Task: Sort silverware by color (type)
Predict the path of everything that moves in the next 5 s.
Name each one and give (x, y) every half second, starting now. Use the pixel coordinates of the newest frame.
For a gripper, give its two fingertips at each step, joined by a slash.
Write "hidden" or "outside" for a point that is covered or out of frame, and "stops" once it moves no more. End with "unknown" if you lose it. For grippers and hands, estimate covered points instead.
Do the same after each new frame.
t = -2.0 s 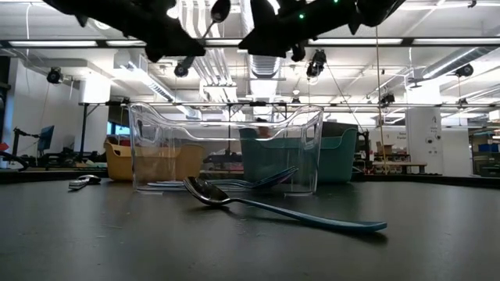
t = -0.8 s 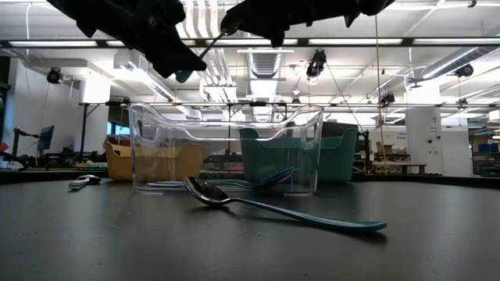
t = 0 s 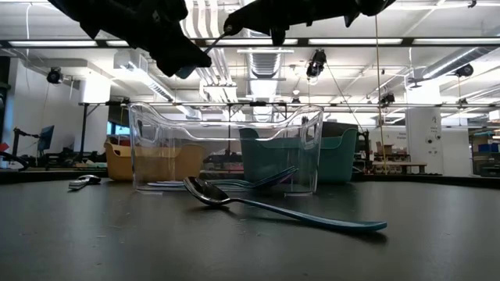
metal spoon with dark teal handle: (209, 49) (209, 60) (215, 65) (220, 69) (221, 72) (221, 73) (222, 73) (220, 75) (210, 82) (189, 101) (167, 121)
robot's left gripper: (208, 64)/(207, 62) (197, 66)/(201, 64) (196, 62)/(201, 63) (206, 55)/(213, 54) (220, 66)/(229, 72) (232, 72)/(238, 77) (231, 73)/(234, 76) (233, 76)/(233, 76) (222, 79)/(222, 79) (189, 92)/(189, 92) (158, 128)/(158, 128)
robot's right gripper: (227, 19)/(227, 20) (239, 43)/(239, 43) (242, 51)/(242, 51) (246, 54)/(247, 54) (245, 58)/(245, 58) (245, 59)/(246, 59) (246, 60)/(246, 60) (245, 60)/(247, 61) (243, 58)/(250, 62) (251, 56)/(259, 60) (269, 72)/(275, 73)

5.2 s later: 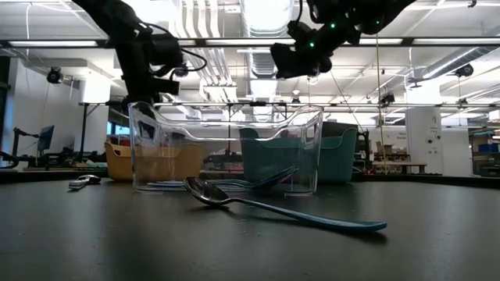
metal spoon with dark teal handle: (158, 129) (165, 122) (172, 115) (177, 96) (188, 78) (207, 64) (221, 64) (230, 65) (232, 62) (236, 71) (245, 80)
robot's left gripper: (151, 136)/(151, 136) (157, 139)/(157, 139) (173, 125)/(173, 125) (186, 103)/(186, 103) (195, 79)/(195, 79) (219, 63)/(219, 63) (231, 63)/(231, 63) (238, 63)/(238, 63) (244, 59)/(244, 59) (243, 63)/(246, 63) (235, 75)/(241, 76)
robot's right gripper: (275, 78)/(282, 78) (279, 83)/(285, 83) (277, 83)/(283, 83) (260, 70)/(263, 71) (246, 63)/(249, 67) (238, 43)/(241, 48) (238, 41)/(242, 47) (240, 42)/(244, 47) (241, 44)/(243, 47) (239, 51)/(240, 51) (239, 61)/(239, 61)

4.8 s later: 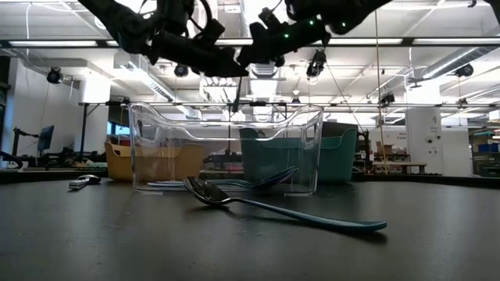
metal spoon with dark teal handle: (241, 80) (252, 80) (253, 79) (252, 79) (252, 79) (252, 79) (253, 76) (231, 75) (209, 75) (190, 75) (186, 74)
robot's left gripper: (240, 72)/(245, 72) (225, 65)/(229, 67) (234, 32)/(237, 32) (247, 37)/(250, 37) (248, 44)/(249, 44) (249, 46)/(249, 45) (249, 45)/(249, 45) (233, 48)/(233, 48) (194, 50)/(194, 50) (175, 53)/(175, 53) (160, 55)/(160, 55)
robot's right gripper: (237, 60)/(237, 60) (244, 62)/(244, 63) (243, 61)/(244, 61) (242, 60)/(242, 60) (241, 58)/(241, 58) (240, 58)/(241, 58) (239, 55)/(240, 57) (245, 57)/(249, 59) (230, 66)/(235, 68) (202, 67)/(206, 69) (185, 75)/(190, 77)

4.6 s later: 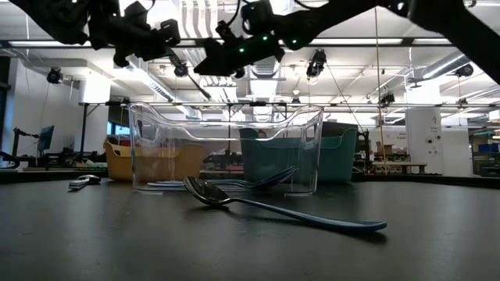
metal spoon with dark teal handle: (187, 74) (186, 74) (186, 73) (187, 74) (183, 82) (174, 95) (165, 107) (168, 114) (172, 118) (173, 122) (170, 125)
robot's left gripper: (171, 52)/(171, 52) (159, 53)/(159, 53) (165, 53)/(165, 53) (166, 53)/(167, 53) (151, 40)/(158, 37) (142, 36)/(150, 34) (162, 75)/(165, 75) (162, 99)/(162, 100) (164, 115)/(163, 117) stops
robot's right gripper: (195, 70)/(200, 72) (183, 75)/(188, 76) (182, 75)/(186, 76) (184, 78)/(184, 78) (179, 88)/(179, 88) (163, 104)/(163, 104) (162, 111)/(162, 111) (164, 114)/(164, 114) (167, 118)/(167, 118) stops

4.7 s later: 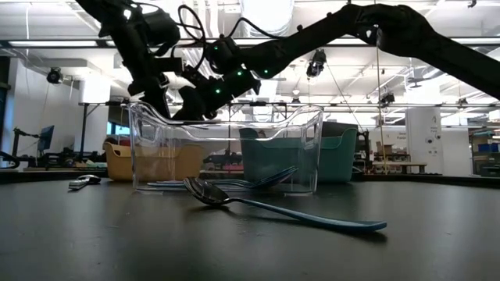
metal spoon with dark teal handle: (173, 123) (168, 127) (162, 131) (155, 138) (145, 146) hidden hidden hidden hidden hidden hidden
robot's left gripper: (166, 119)/(166, 119) (163, 118)/(163, 118) (149, 124)/(149, 124) (155, 135)/(155, 135) (153, 138)/(153, 138) (148, 147)/(148, 147) (147, 147)/(147, 149) (152, 138)/(152, 139) (175, 90)/(176, 90) (179, 53)/(180, 52) (175, 22)/(174, 19)
robot's right gripper: (168, 120)/(168, 120) (167, 118)/(169, 119) (177, 108)/(181, 109) (207, 92)/(209, 94) (221, 76)/(223, 79) (222, 75)/(224, 78) (222, 75)/(224, 78) (224, 75)/(226, 78) (218, 54)/(221, 62) (213, 17)/(218, 33) outside

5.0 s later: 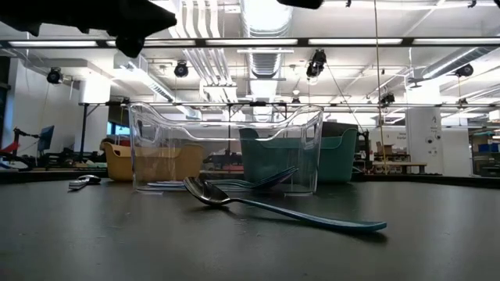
metal spoon with blue handle: (281, 209) (281, 209) (281, 209) (281, 209) (281, 209) (281, 209) (284, 209) (294, 207) (307, 206) (313, 203) (311, 199)
robot's left gripper: (175, 22)/(174, 19) outside (170, 2)/outside stops
robot's right gripper: outside (302, 37)/(312, 60) (321, 94)/(333, 107) (285, 111)/(299, 122) (261, 135)/(276, 143) (243, 159)/(260, 162) (248, 211)/(264, 205) (284, 228)/(287, 222) (316, 214)/(315, 212) (298, 206)/(298, 197) (295, 225)/(295, 221)

